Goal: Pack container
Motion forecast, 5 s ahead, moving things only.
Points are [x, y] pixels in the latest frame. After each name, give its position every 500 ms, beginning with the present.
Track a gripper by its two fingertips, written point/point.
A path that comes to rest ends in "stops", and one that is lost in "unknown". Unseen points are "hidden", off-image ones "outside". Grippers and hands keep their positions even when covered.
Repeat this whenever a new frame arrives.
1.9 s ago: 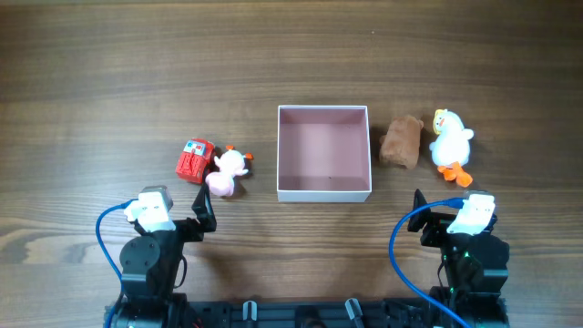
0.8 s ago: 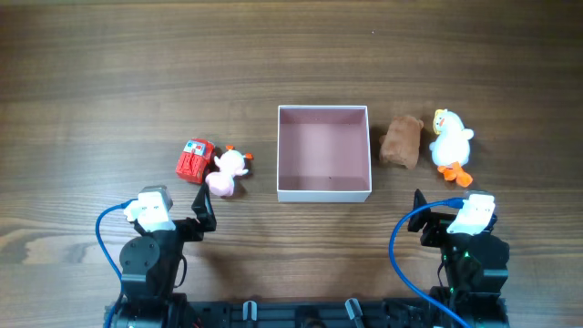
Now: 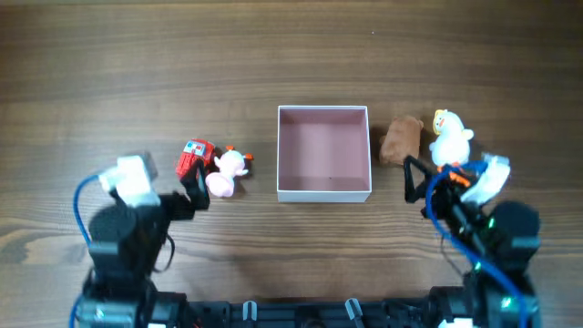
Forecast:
white box with pink interior: [323, 153] [323, 153] [323, 153] [323, 153] [322, 147] [321, 142] stops
brown plush animal: [402, 142] [401, 143] [400, 144] [404, 110] [352, 119] [302, 137] stops
white plush duck with yellow hat: [451, 147] [451, 147] [451, 147] [451, 147] [451, 147] [451, 147] [451, 147] [451, 147] [438, 123] [375, 101] [332, 133]
robot's left gripper: [151, 164]/[198, 159] [154, 127]/[201, 116] [158, 139]/[202, 126] stops
robot's right gripper: [407, 157]/[442, 164] [398, 113]/[437, 127] [382, 139]/[415, 152] [403, 126]/[407, 127] [311, 127]/[316, 127] [289, 142]/[313, 142] [343, 136]/[378, 136] [442, 124]/[487, 140] [439, 153]/[446, 155] [372, 111]/[375, 112] [330, 138]/[342, 138]

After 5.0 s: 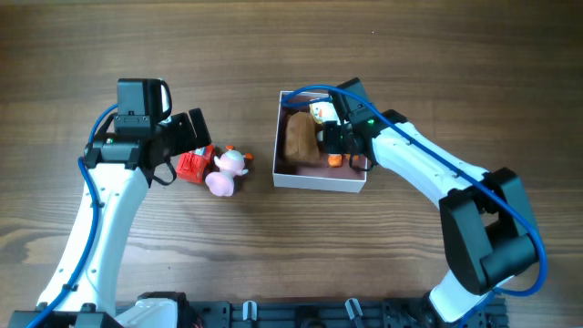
white plush duck with yellow hat: [332, 133] [341, 137] [345, 138] stops
red toy truck: [195, 160] [195, 160] [195, 160] [195, 160] [195, 160] [191, 163] [191, 163] [199, 160] [250, 161] [301, 162] [322, 162]
robot's left gripper: [158, 139]/[202, 127] [158, 139]/[202, 126] [158, 139]/[202, 126] [175, 144]/[216, 130] [175, 151]/[209, 148] [173, 169]/[206, 168] [178, 169]/[208, 167] [188, 137]/[211, 137] [322, 126]/[336, 146] [305, 136]/[330, 172] [339, 156]/[339, 156]
robot's right gripper: [330, 138]/[342, 138] [329, 110]/[362, 104] [358, 123]/[395, 123] [443, 119]/[476, 151] stops

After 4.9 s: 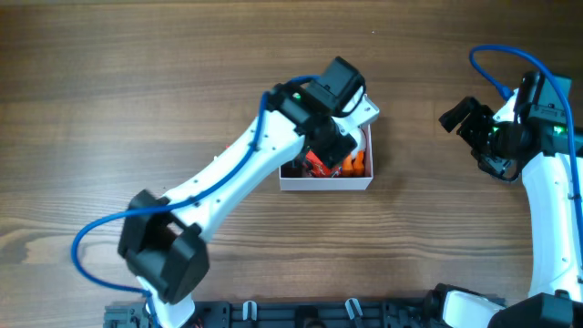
small duck toy with pink hat: hidden [228, 171] [228, 171] [228, 172] [229, 178] [334, 159] [348, 159] [341, 164] [339, 166] [335, 167] [329, 167]
robot's left gripper: [340, 149]/[341, 150] [309, 168]/[309, 168] [249, 128]/[282, 137] [203, 168]/[235, 171] [225, 187]/[225, 187] [340, 135]/[340, 135] [329, 158]/[333, 163] [254, 86]/[303, 109] [335, 164]/[335, 164] [312, 167]/[312, 167] [315, 149]/[320, 151]

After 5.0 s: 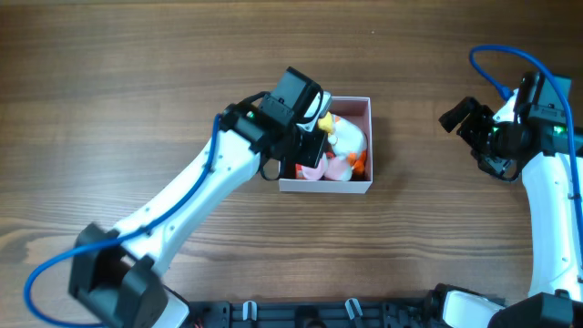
white box with pink interior: [325, 144] [340, 150] [354, 157] [354, 157] [354, 157] [358, 163] [361, 171] [345, 173] [328, 169] [320, 165] [312, 161]
brown plush animal: hidden hidden [331, 146] hidden [330, 149] hidden hidden [303, 170] [299, 166] [291, 159] [283, 152]
white plush duck with yellow hat: [346, 142] [361, 149] [376, 156] [375, 154] [375, 154] [379, 156] [383, 160] [365, 163] [347, 162] [339, 159] [332, 158]
red toy truck: [315, 168] [329, 174] [343, 180] [343, 180] [343, 180] [351, 190] [358, 201] [341, 201] [323, 194] [314, 189] [306, 185]
small duck toy with pink hat: [329, 167] [345, 175] [361, 183] [362, 175] [357, 179] [370, 186] [380, 190] [357, 175] [334, 162] [325, 157] [312, 148]
robot's left gripper: [315, 149]/[320, 151] [322, 172]/[327, 174] [353, 183]/[360, 188] [339, 142]/[363, 158] [343, 147]/[367, 160] [349, 175]/[354, 178] [371, 203]/[379, 209] [333, 167]/[350, 174] [299, 120]/[320, 129] [332, 155]/[343, 163] [297, 127]/[314, 132]

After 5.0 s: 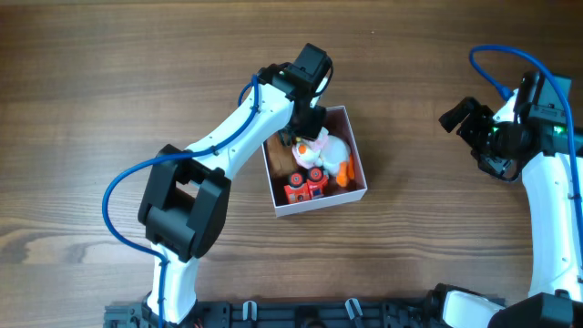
small duck toy with pink hat: [312, 148] [317, 138] [316, 136] stops
robot's left gripper: [297, 127]/[314, 132] [322, 124]/[335, 130] [311, 146]/[327, 153] [318, 143]/[330, 149] [284, 116]/[321, 129] [107, 118]/[158, 98] [109, 118]/[159, 97] [109, 118]/[159, 98] [109, 118]/[159, 98] [109, 118]/[159, 98] [48, 117]/[108, 90]
robot's right gripper: [442, 119]/[474, 151] [442, 119]/[474, 151] [442, 119]/[474, 151] [442, 119]/[474, 151] [442, 119]/[474, 151] [442, 119]/[474, 151] [439, 115]/[479, 140] [445, 169]/[501, 173] [414, 193]/[460, 194] stops

